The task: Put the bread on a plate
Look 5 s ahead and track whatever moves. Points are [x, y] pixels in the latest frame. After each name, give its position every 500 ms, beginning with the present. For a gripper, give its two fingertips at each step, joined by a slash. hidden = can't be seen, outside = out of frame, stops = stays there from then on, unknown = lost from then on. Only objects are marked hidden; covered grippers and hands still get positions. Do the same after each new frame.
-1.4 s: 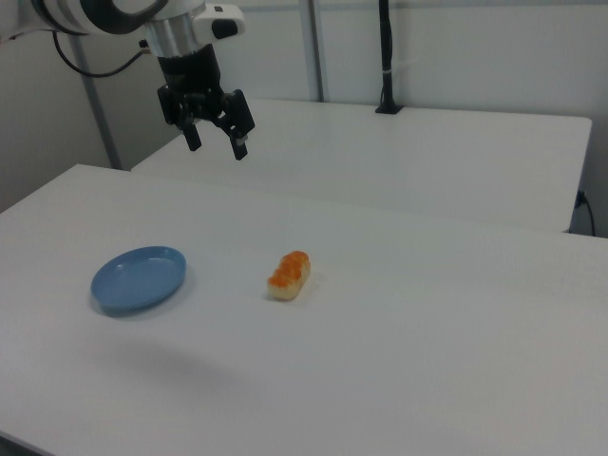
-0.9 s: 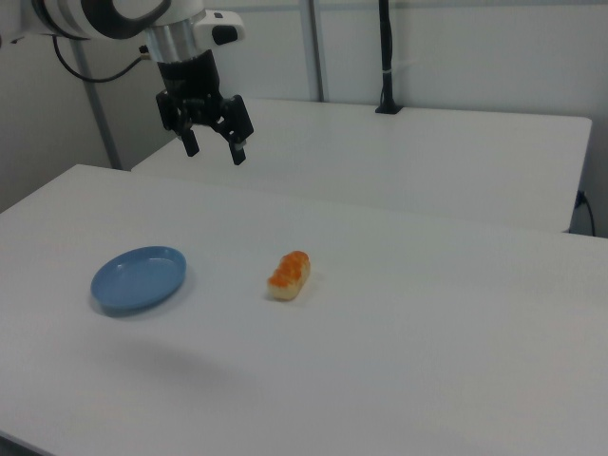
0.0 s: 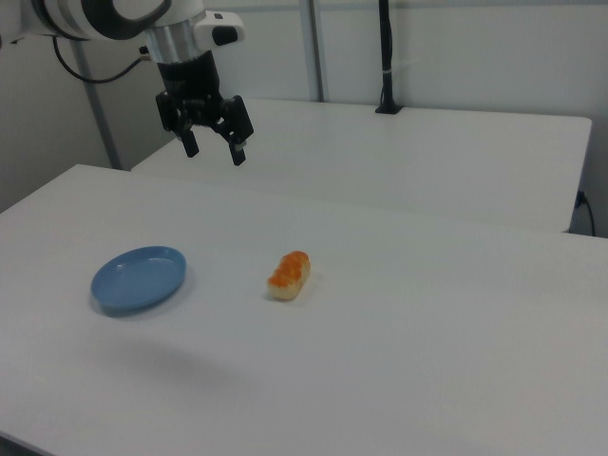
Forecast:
orange-topped bread roll: [289, 276] [289, 276] [289, 276] [289, 276] [289, 276] [289, 276] [289, 276] [281, 267] [261, 243] [181, 229] [139, 229]
gripper: [240, 162]/[198, 156] [237, 163]/[195, 156] [246, 176]/[204, 170] [274, 209]/[235, 200] [296, 237]/[259, 229] [295, 258]/[258, 250] [306, 273]/[269, 266] [304, 281]/[281, 277] [267, 245]/[246, 241] [173, 220]/[155, 216] [148, 238]/[131, 234]

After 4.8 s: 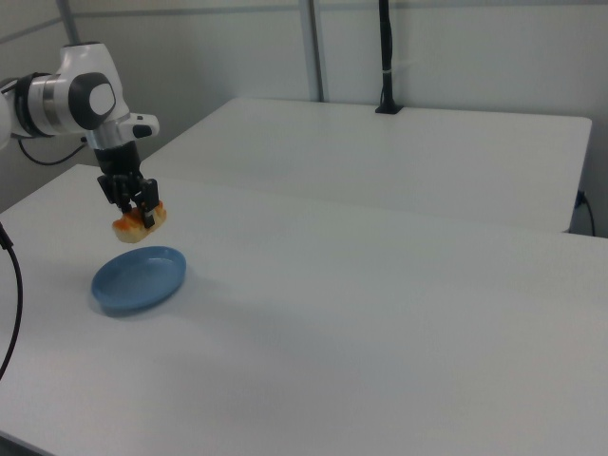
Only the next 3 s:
orange-topped bread roll: [140, 221] [138, 237] [137, 253] [136, 262] [136, 270] stops
gripper: [151, 227]/[133, 223] [148, 252]/[132, 248] [147, 259]/[132, 254] [149, 267]/[131, 261] [151, 263]/[129, 256] [180, 182]/[152, 175] [239, 152]/[197, 147]

